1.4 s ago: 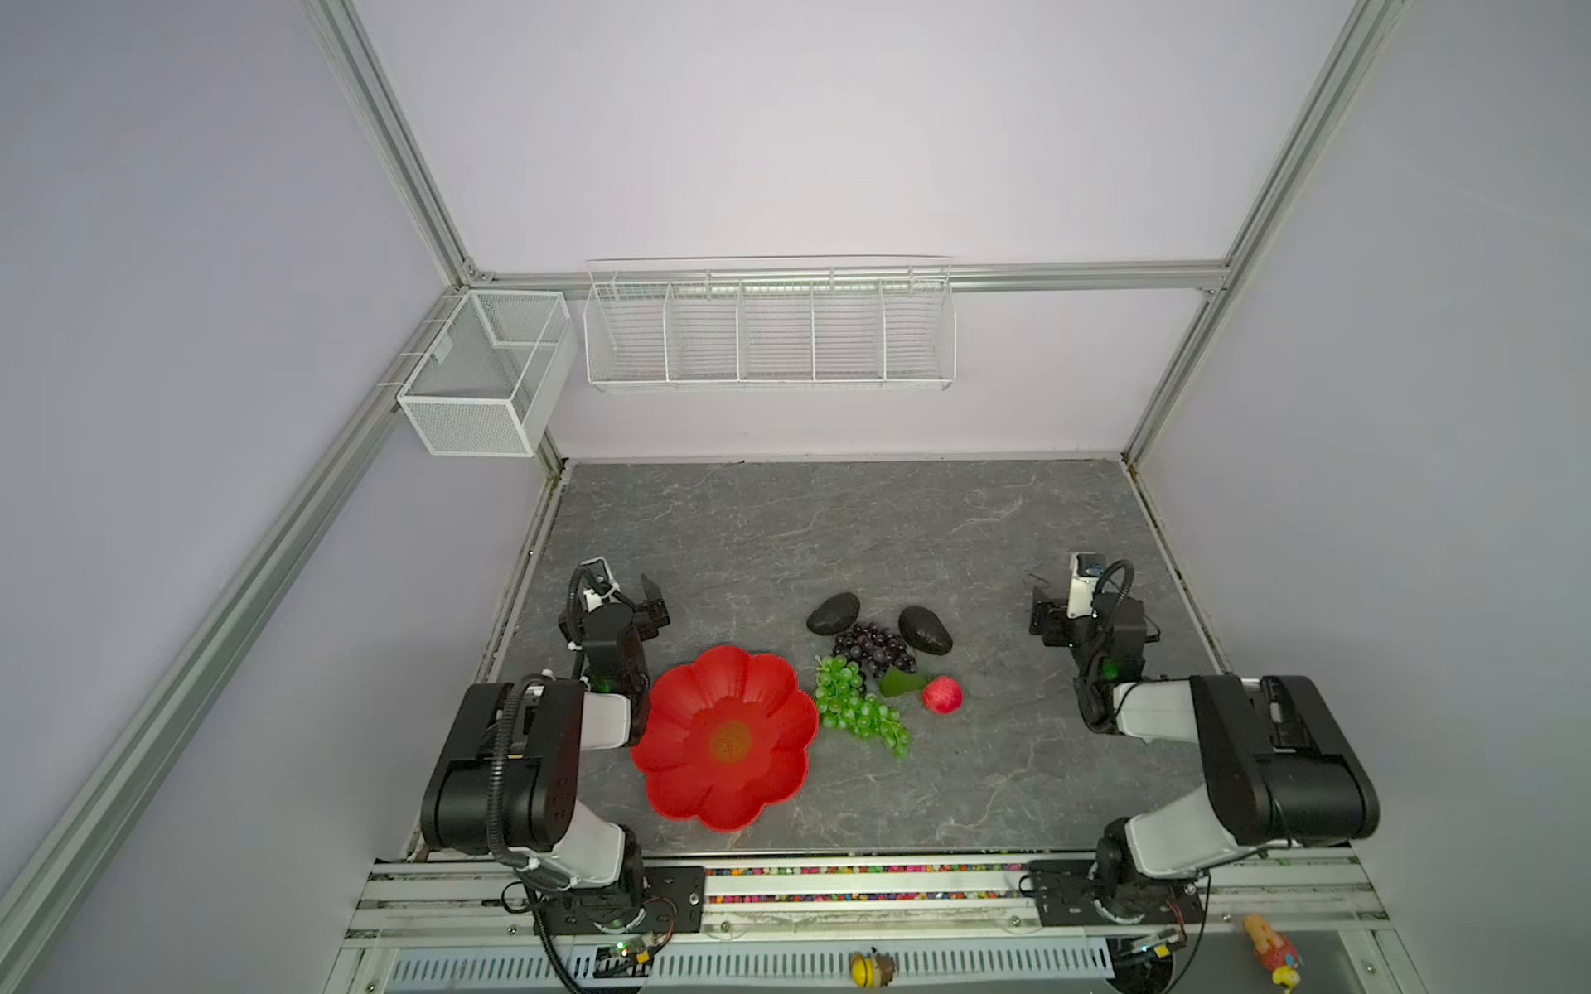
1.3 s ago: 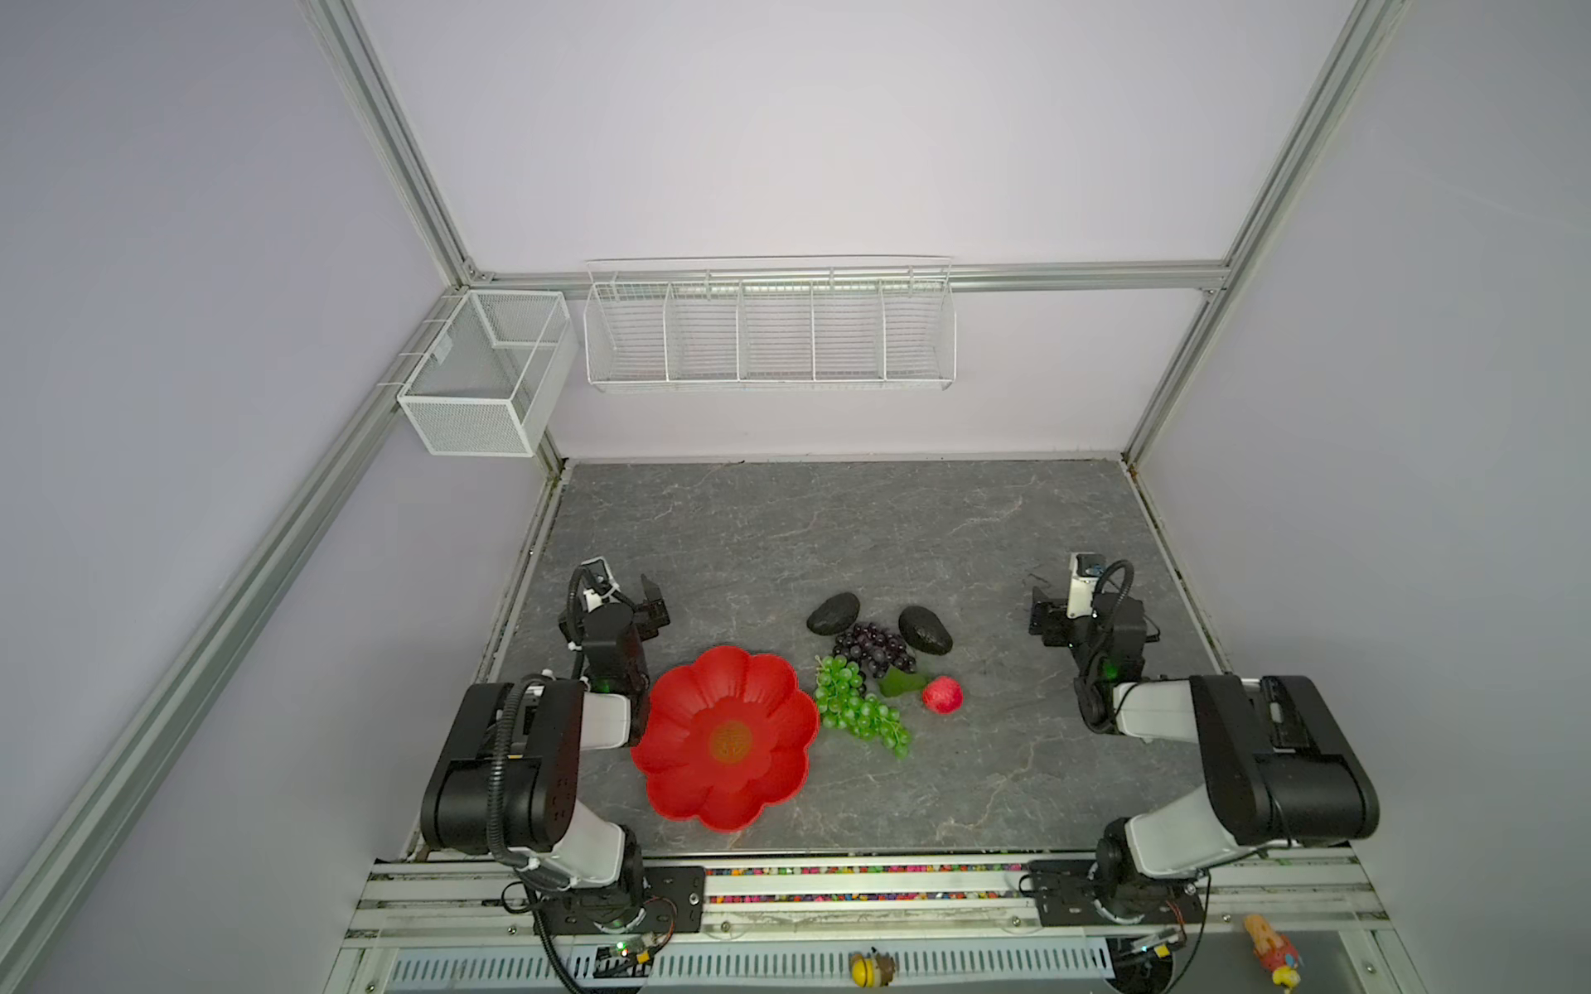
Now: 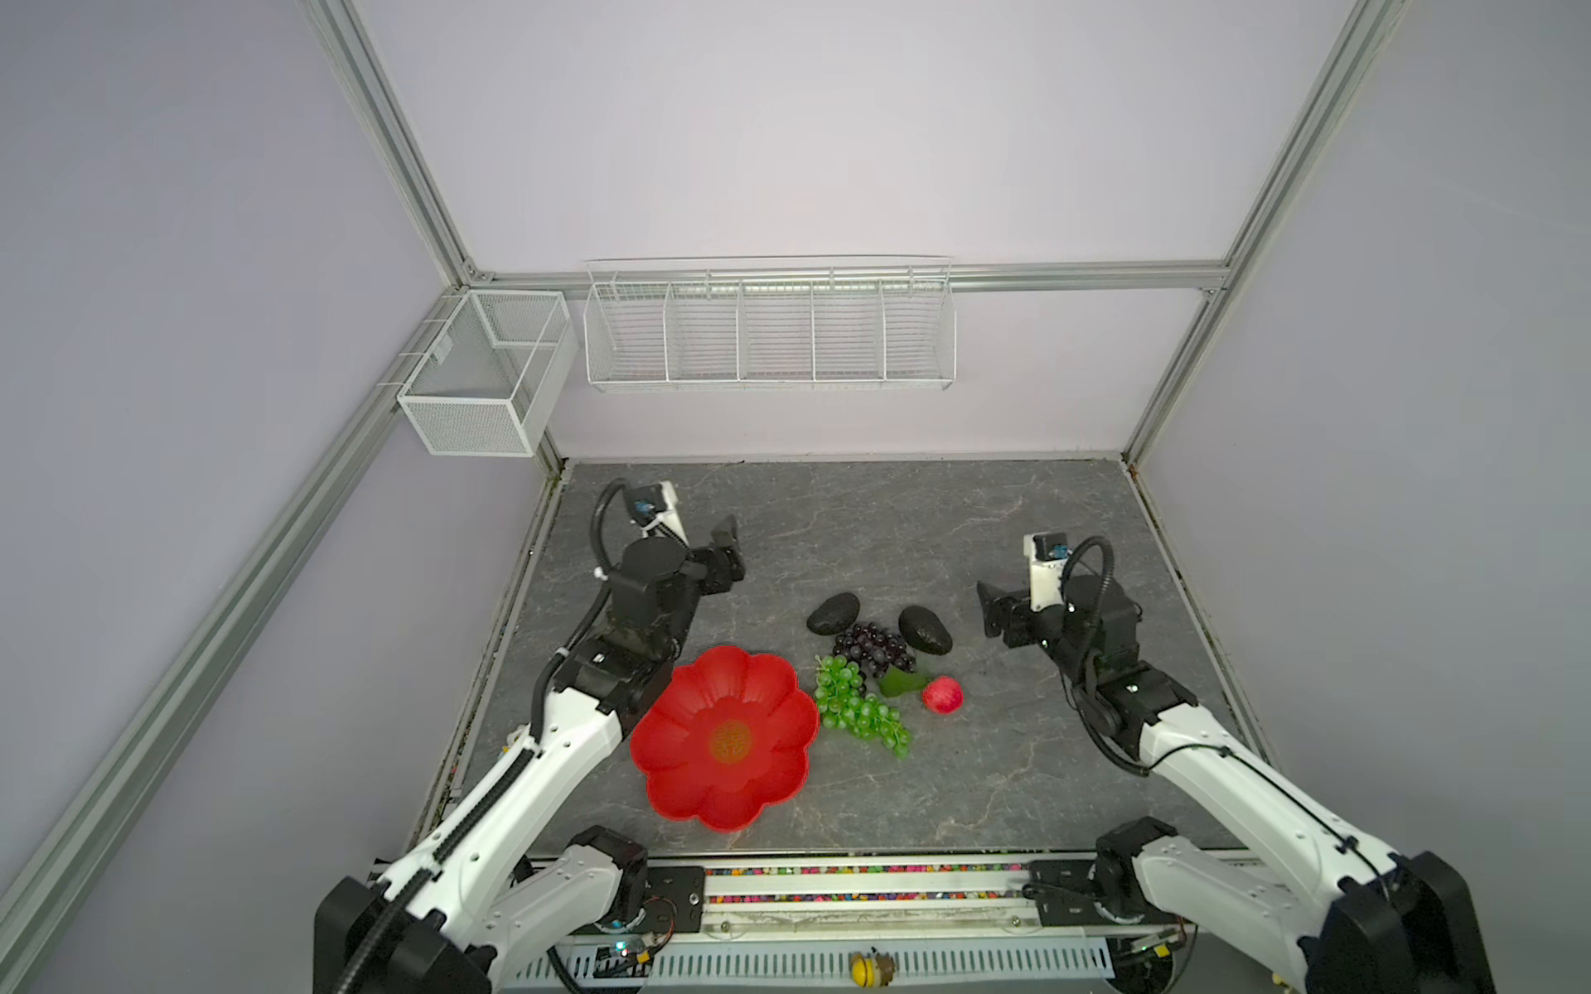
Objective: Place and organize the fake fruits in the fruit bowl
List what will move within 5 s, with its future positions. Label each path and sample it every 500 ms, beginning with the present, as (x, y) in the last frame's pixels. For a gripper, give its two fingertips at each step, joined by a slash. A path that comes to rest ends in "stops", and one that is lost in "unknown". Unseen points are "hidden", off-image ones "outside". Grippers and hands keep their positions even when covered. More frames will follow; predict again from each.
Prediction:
green grape bunch: (858, 706) (858, 706) (858, 706) (859, 710) (865, 710) (862, 696) (794, 712) (748, 732) stops
robot's left gripper: (677, 533)/(732, 522) (813, 654)/(862, 653) (821, 670)/(867, 672) (823, 679)/(864, 681) (844, 680)/(854, 681) (847, 650)/(855, 650) (765, 648)/(773, 647) (711, 697)/(718, 696) (701, 699)/(724, 694) (686, 711)/(731, 701) (694, 704)/(738, 691)
robot's right gripper: (980, 585)/(1035, 575) (942, 674)/(987, 654) (941, 681)/(984, 659) (937, 683)/(980, 660) (935, 682)/(978, 657) (924, 673)/(964, 643) (888, 698)/(919, 656) (841, 721)/(865, 671) (838, 716)/(864, 666) (834, 714)/(861, 666) (780, 691)/(815, 653)

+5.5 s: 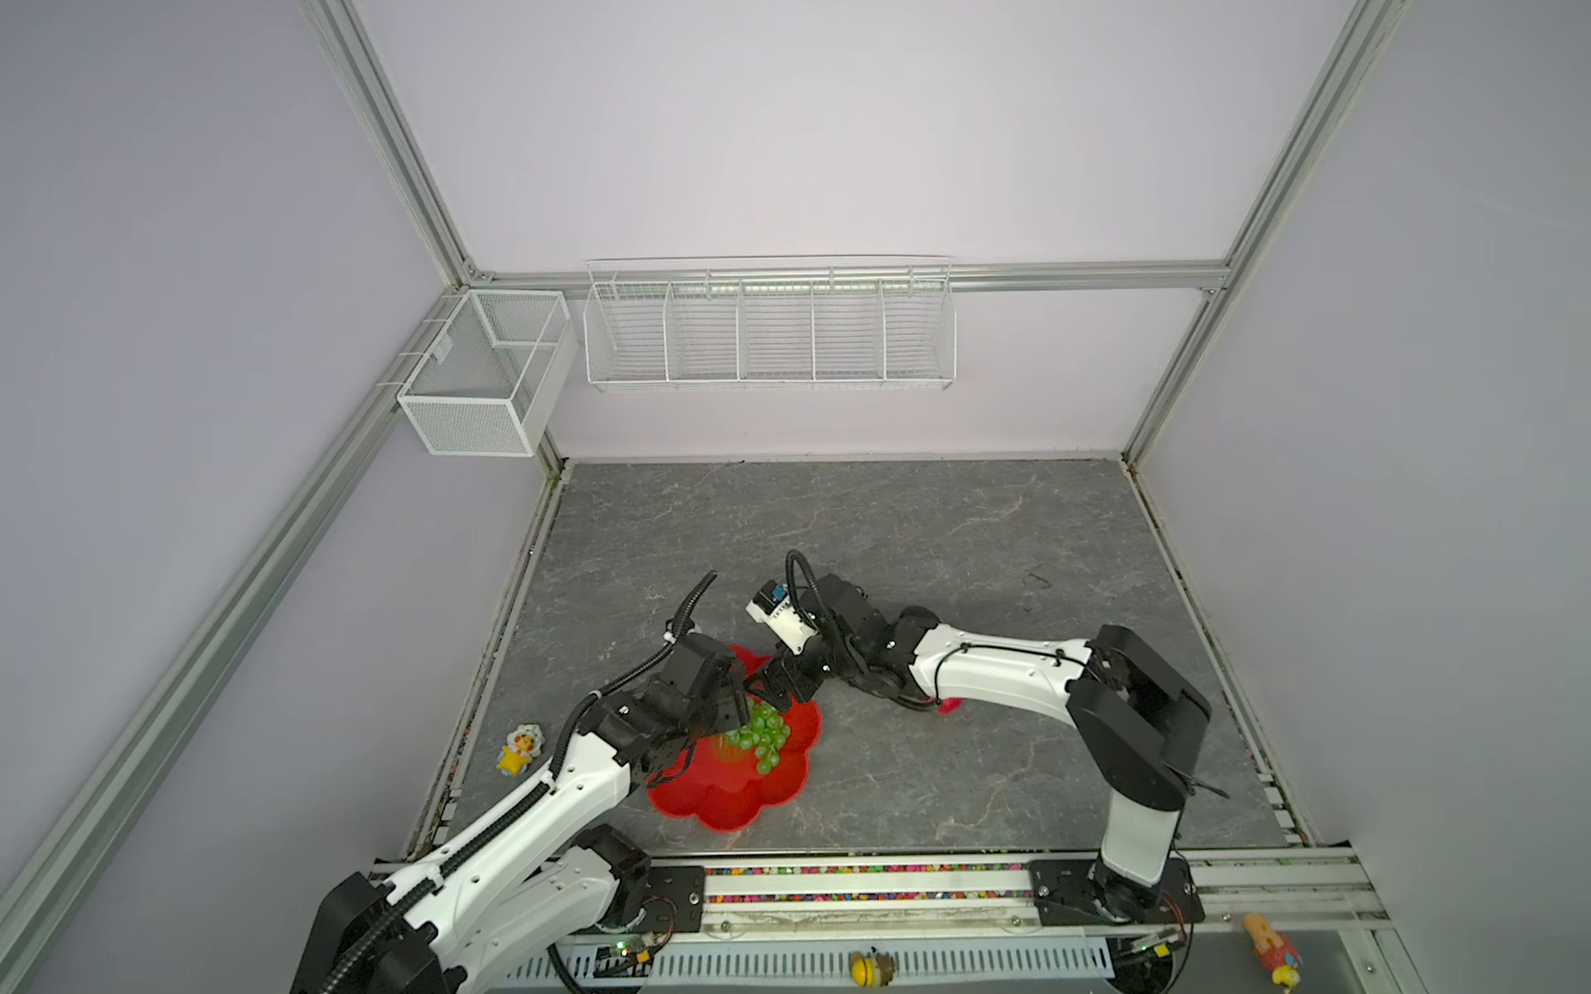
dark purple grape bunch with leaf: hidden hidden (875, 656) (875, 656) (875, 658) (873, 659) (874, 660) (862, 657) (781, 693) (720, 758) (711, 778)
small red apple: (942, 696) (942, 696) (942, 696) (942, 696) (940, 696) (942, 705) (925, 726) (913, 741) stops
robot's left gripper: (697, 705)/(742, 693) (688, 711)/(735, 699) (686, 687)/(734, 676) (815, 633)/(858, 635) (849, 644)/(893, 648) (864, 642)/(895, 647) (871, 648)/(875, 648) (869, 637)/(871, 637) (760, 678)/(763, 678) (701, 743)/(704, 742) (687, 744)/(714, 738)
robot's right gripper: (744, 686)/(777, 650) (734, 702)/(764, 664) (759, 683)/(792, 645) (902, 685)/(945, 663) (919, 679)/(965, 661) (916, 680)/(961, 662) (917, 674)/(961, 656) (915, 677)/(959, 659) (849, 704)/(877, 662) (823, 720)/(846, 675) (816, 713)/(839, 668)

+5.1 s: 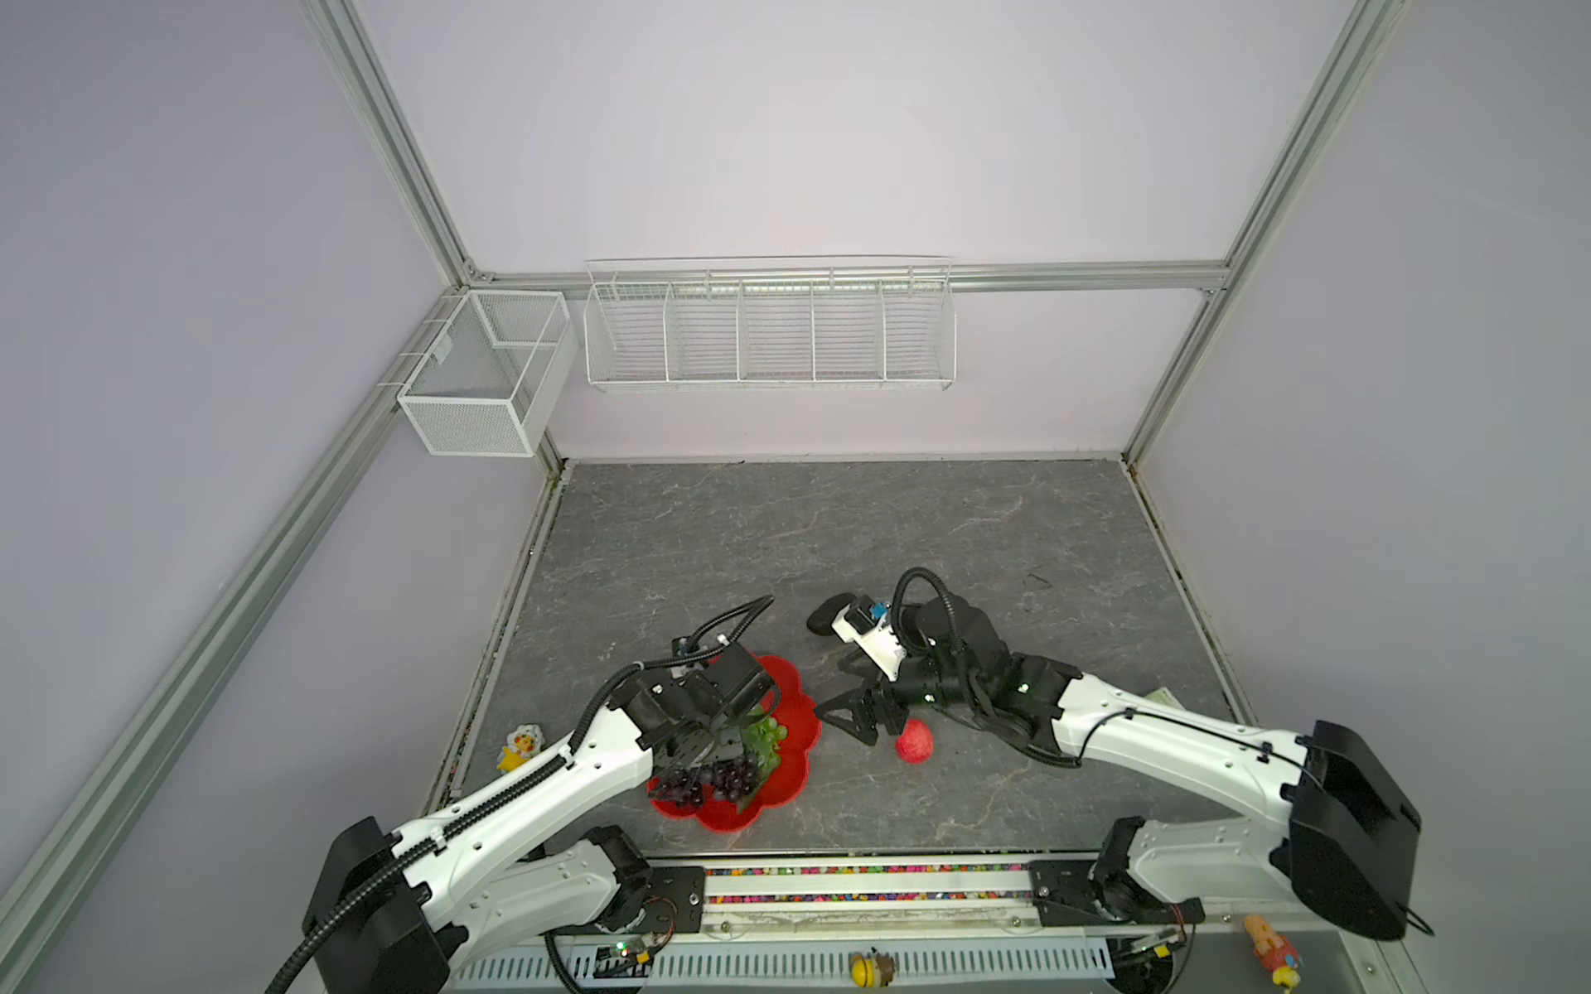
dark avocado: (833, 611) (833, 611) (833, 611) (835, 614) (824, 624) (783, 681) (783, 721) stops
robot's left gripper: (687, 741)/(719, 734) (718, 700)/(758, 695) (814, 595)/(857, 610) (823, 607)/(858, 621) (823, 607)/(847, 614) (774, 675)/(801, 677) (766, 717)/(792, 718) (759, 706)/(797, 707) (852, 651)/(892, 657) (909, 626)/(948, 630) (901, 632)/(935, 636)
robot's right gripper: (815, 712)/(838, 668) (816, 708)/(842, 667) (891, 667)/(926, 650) (900, 663)/(936, 649) (899, 664)/(935, 650) (887, 679)/(917, 656) (852, 710)/(876, 677) (855, 704)/(881, 672) (936, 668)/(975, 660) (959, 679)/(999, 674) (959, 681)/(998, 674)

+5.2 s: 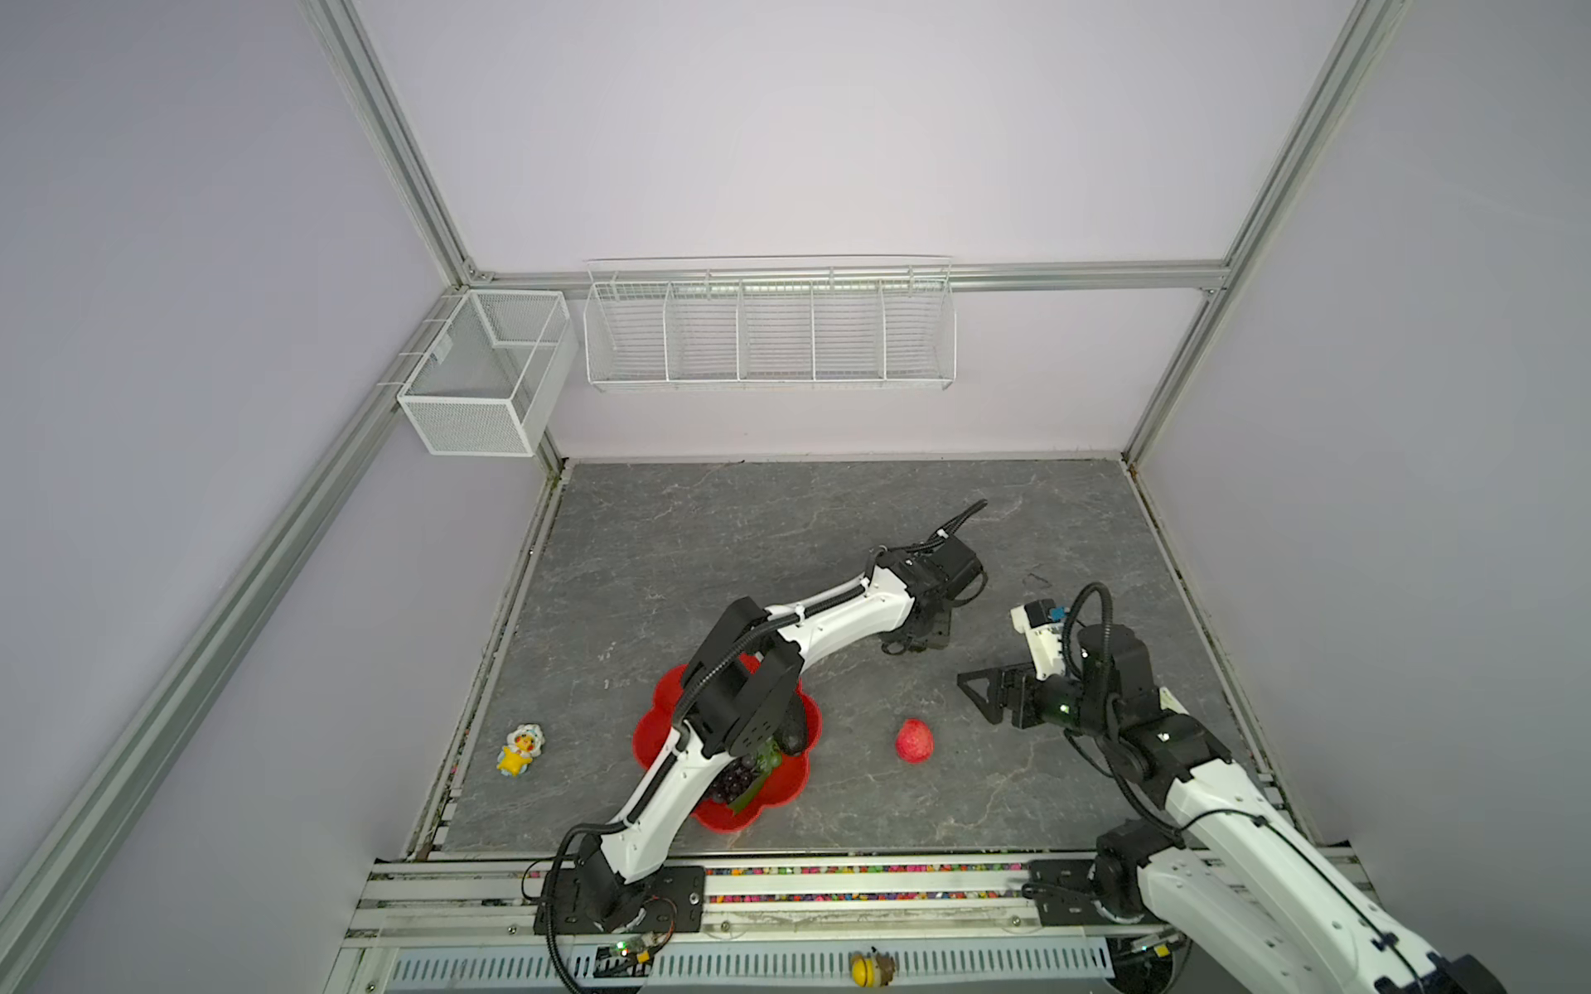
dark avocado: (925, 626) hidden hidden hidden hidden hidden hidden (748, 671) (748, 671) (748, 671) hidden
robot's left gripper: (904, 632)/(933, 636) (880, 606)/(911, 608) (742, 660)/(774, 653) (725, 687)/(752, 669) (735, 689)/(763, 670) (730, 689)/(767, 665) (808, 659)/(856, 657) (901, 705)/(946, 719) (897, 735)/(940, 751) (883, 716)/(912, 725) (711, 701)/(742, 696)
robot's right gripper: (959, 680)/(998, 674) (938, 670)/(972, 661) (867, 675)/(896, 652) (857, 682)/(885, 657) (856, 682)/(885, 657) (857, 681)/(886, 656) (907, 673)/(939, 666) (956, 728)/(990, 723) (962, 737)/(997, 731) (956, 732)/(993, 728) (864, 688)/(894, 661)

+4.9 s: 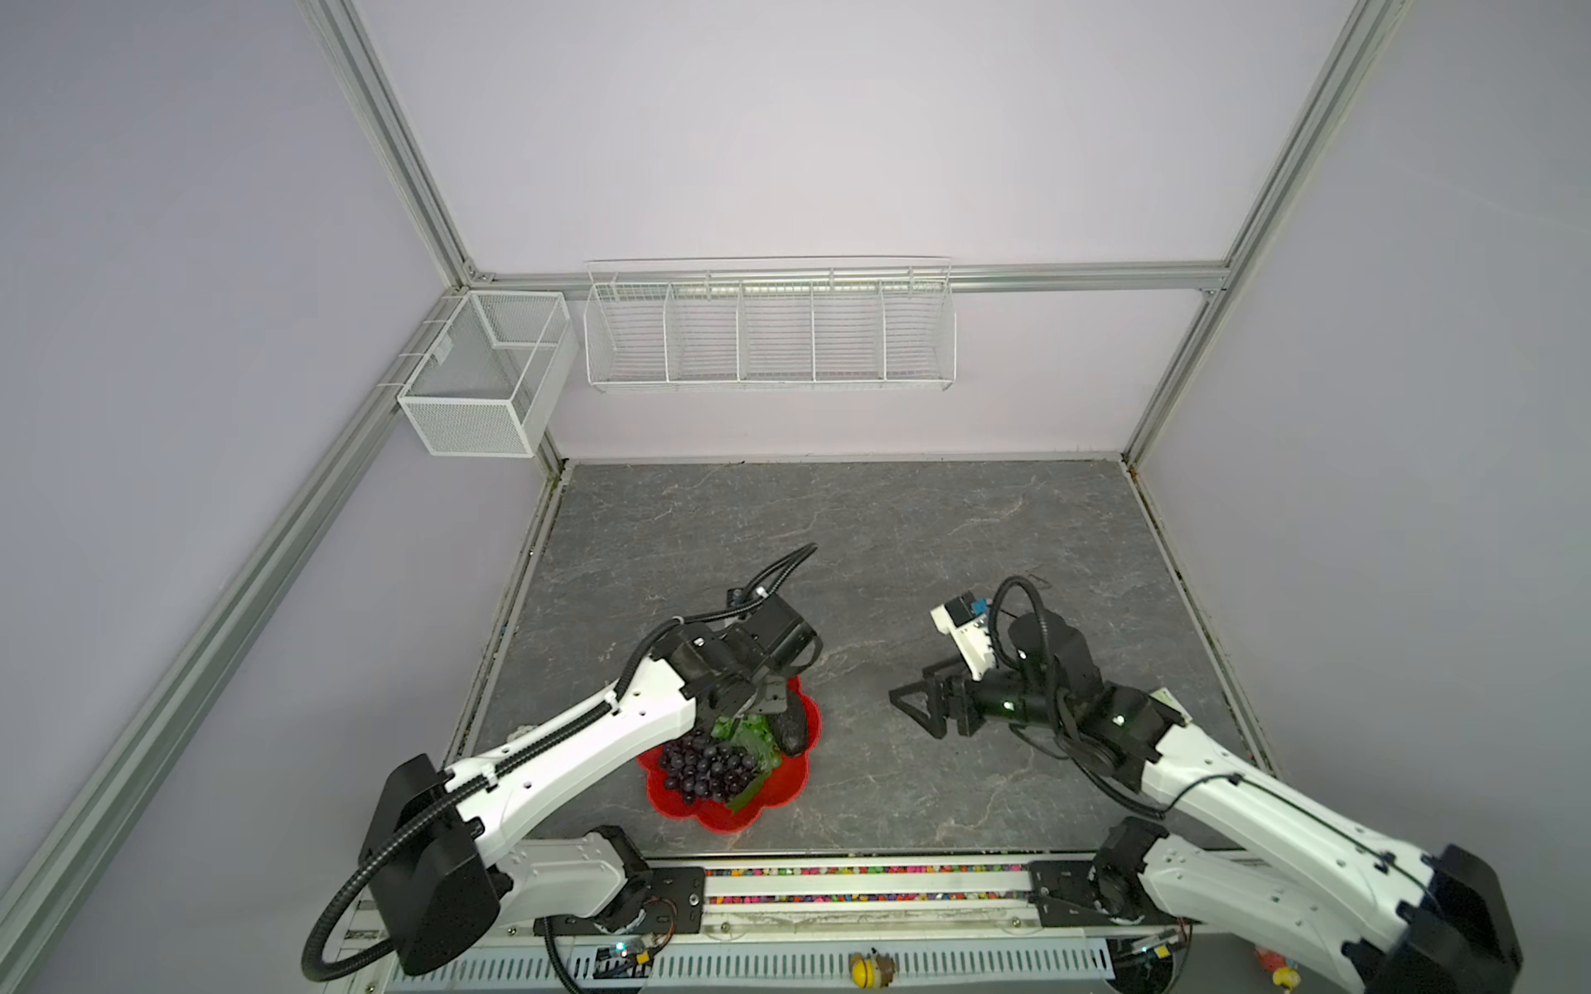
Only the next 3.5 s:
robot's left gripper: (737, 688)/(768, 685) (666, 707)/(696, 697) (667, 708)/(698, 697) (663, 709)/(706, 693) (662, 681)/(711, 666) (592, 615)/(654, 591) (588, 625)/(652, 606) (595, 598)/(656, 582)
robot's right gripper: (891, 696)/(923, 674) (819, 711)/(849, 680) (818, 709)/(848, 676) (821, 700)/(850, 669) (871, 654)/(906, 635) (1040, 603)/(1100, 609) (1065, 597)/(1124, 606) (1032, 598)/(1085, 598)

